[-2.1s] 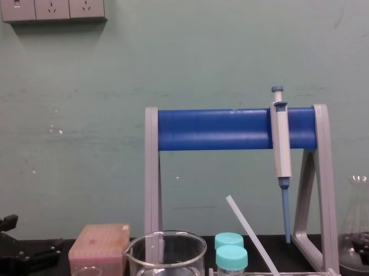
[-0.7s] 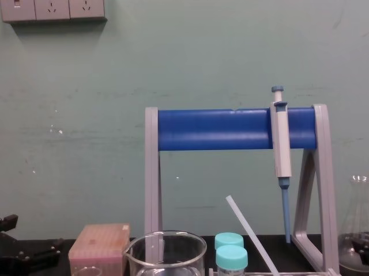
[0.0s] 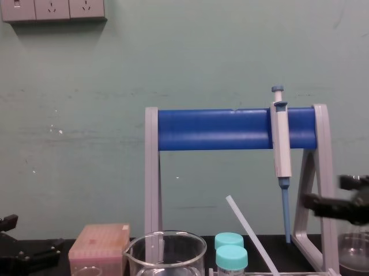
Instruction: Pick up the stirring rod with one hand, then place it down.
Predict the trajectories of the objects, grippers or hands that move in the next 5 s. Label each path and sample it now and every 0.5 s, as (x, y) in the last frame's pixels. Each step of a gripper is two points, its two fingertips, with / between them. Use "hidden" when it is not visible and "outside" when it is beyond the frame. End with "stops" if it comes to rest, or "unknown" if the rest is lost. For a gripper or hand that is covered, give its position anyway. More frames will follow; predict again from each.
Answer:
white stirring rod: (275, 272) (275, 272) (275, 272) (275, 272) (275, 272) (275, 272) (275, 272) (276, 242) (292, 181) (312, 107) (315, 110)
right black gripper: (304, 201)/(342, 182) (245, 202)/(275, 185) (223, 215)/(253, 196) (220, 219)/(247, 202) (218, 222)/(241, 207) (218, 224)/(236, 212) (226, 220)/(233, 216) (236, 183)/(241, 181) (266, 117)/(270, 115) (295, 43)/(300, 41) (297, 45)/(301, 43)

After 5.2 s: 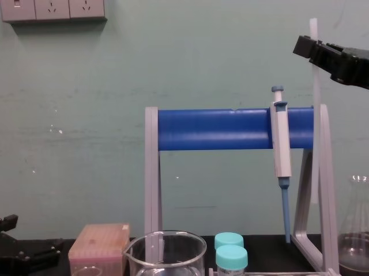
white stirring rod: (316, 111) (314, 113) (312, 115) (311, 117) (309, 120) (307, 123) (307, 125) (303, 144) (294, 189) (284, 219) (280, 249)
right black gripper: (298, 46)/(302, 44) (295, 48)/(299, 46) (292, 51)/(297, 49) (291, 53)/(295, 51) (289, 56)/(294, 54) (287, 59)/(291, 57) (286, 60)/(291, 59) (281, 80)/(285, 78) (268, 125)/(272, 122) (256, 154)/(261, 152) (250, 185)/(254, 182)

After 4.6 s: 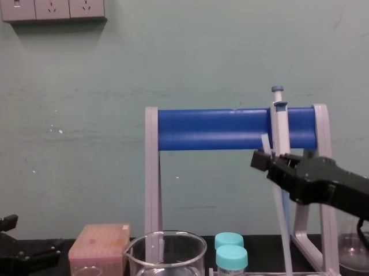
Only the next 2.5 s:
white stirring rod: (283, 224) (280, 255) (278, 260) (277, 264) (274, 272) (274, 273)
right black gripper: (254, 160)/(259, 158) (248, 191)/(253, 189) (245, 196)/(253, 191) (242, 201)/(254, 193) (234, 205)/(258, 191) (290, 190)/(331, 176)

